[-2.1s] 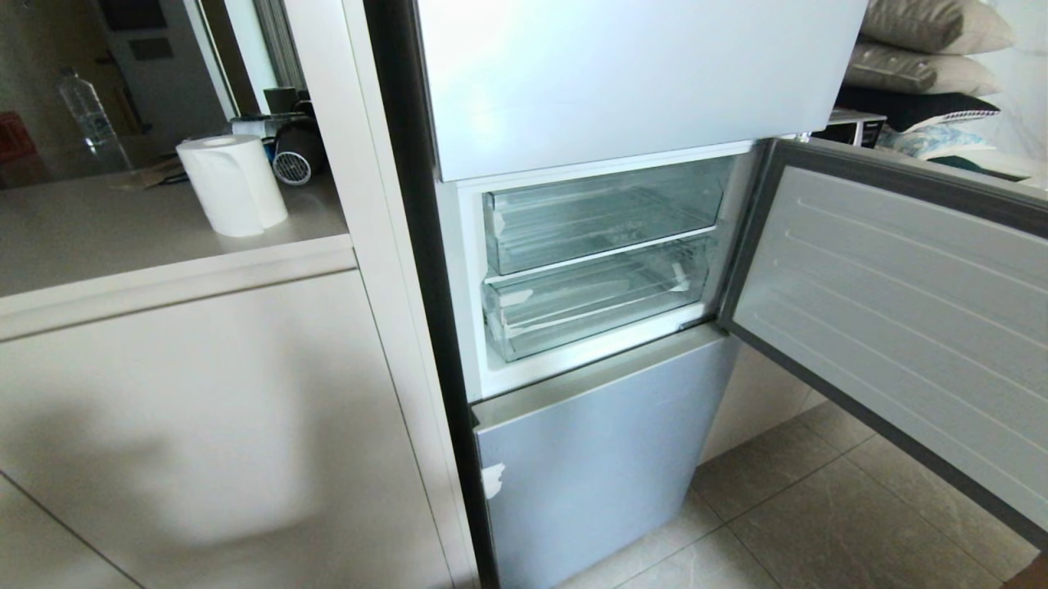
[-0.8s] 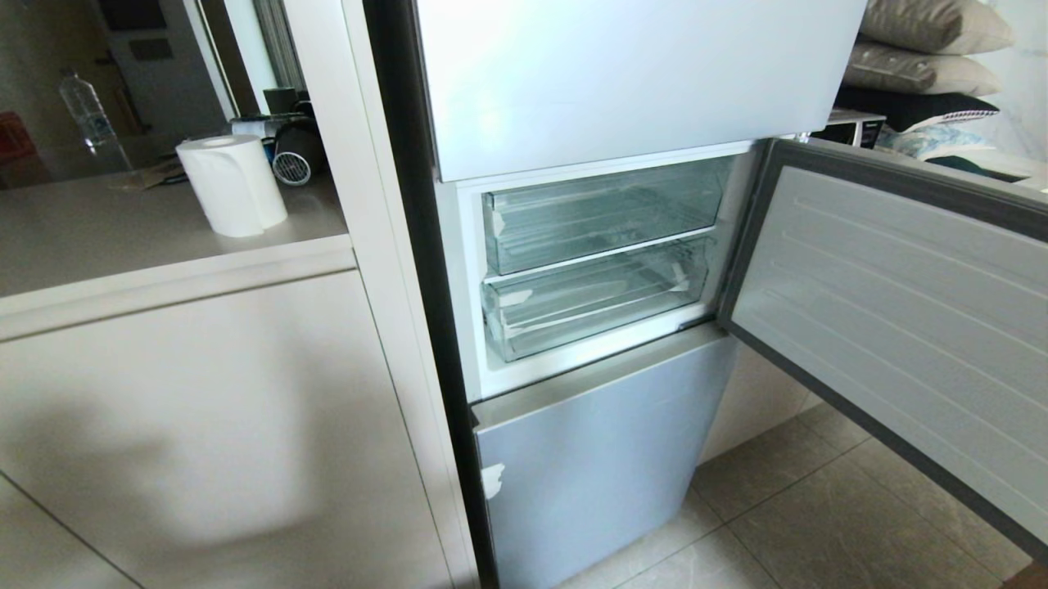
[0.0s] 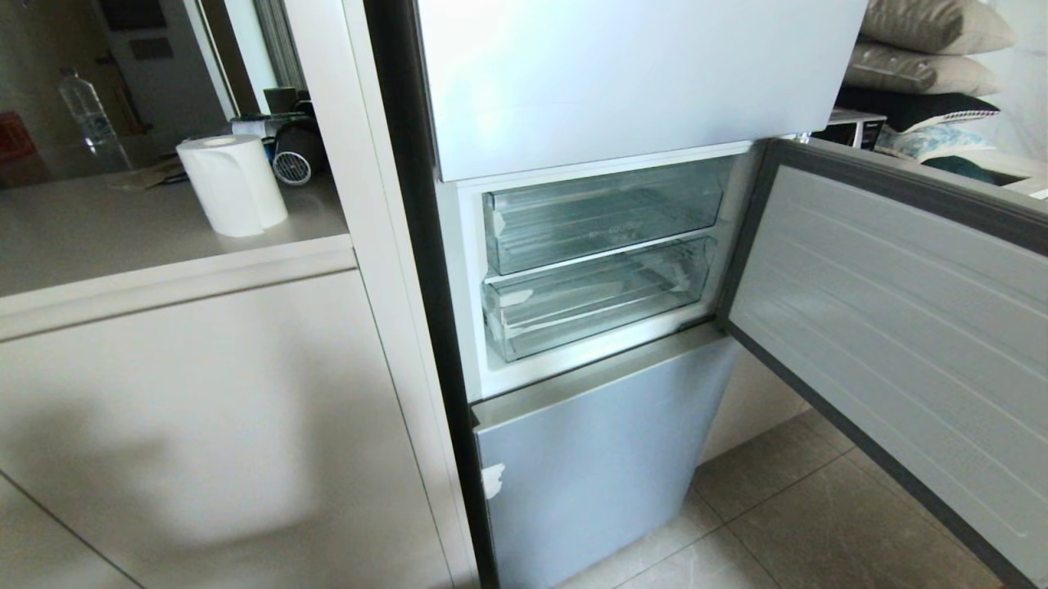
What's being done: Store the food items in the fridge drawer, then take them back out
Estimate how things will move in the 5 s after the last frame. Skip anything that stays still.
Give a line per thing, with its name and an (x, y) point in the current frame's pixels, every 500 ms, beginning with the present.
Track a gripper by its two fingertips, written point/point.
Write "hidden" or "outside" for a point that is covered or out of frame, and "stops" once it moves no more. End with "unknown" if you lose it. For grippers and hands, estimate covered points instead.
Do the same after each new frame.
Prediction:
silver middle fridge door: (915, 326) (914, 335) (912, 345) (907, 355) (884, 366) (816, 361) (711, 335) (660, 304) (616, 276) stops
robot's right gripper: outside outside outside outside (969, 318)/(968, 320) (953, 287)/(952, 290) (781, 326)/(781, 328) (630, 313)/(631, 313) (540, 249)/(541, 250) (624, 266)/(626, 267) outside

